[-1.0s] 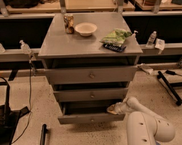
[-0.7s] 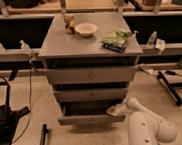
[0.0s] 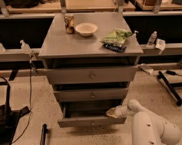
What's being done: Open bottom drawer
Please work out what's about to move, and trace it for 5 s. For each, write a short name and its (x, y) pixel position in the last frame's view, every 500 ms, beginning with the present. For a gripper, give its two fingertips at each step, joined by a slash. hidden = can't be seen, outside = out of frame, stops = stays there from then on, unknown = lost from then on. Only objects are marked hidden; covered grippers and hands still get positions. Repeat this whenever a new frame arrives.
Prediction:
grey drawer with round knob: (92, 114) (92, 114) (92, 115) (92, 115) (92, 115) (92, 115) (92, 115) (92, 116) (92, 118) stops
robot gripper with yellow fingers: (106, 113)/(107, 115) (105, 113)/(106, 115) (104, 113)/(105, 114) (104, 113)/(105, 114) (104, 113)/(105, 114) (103, 114)/(104, 115) (103, 115)/(104, 117) (103, 117)/(104, 118) (102, 120)/(103, 122) (100, 118)/(101, 120) (99, 115)/(100, 117)

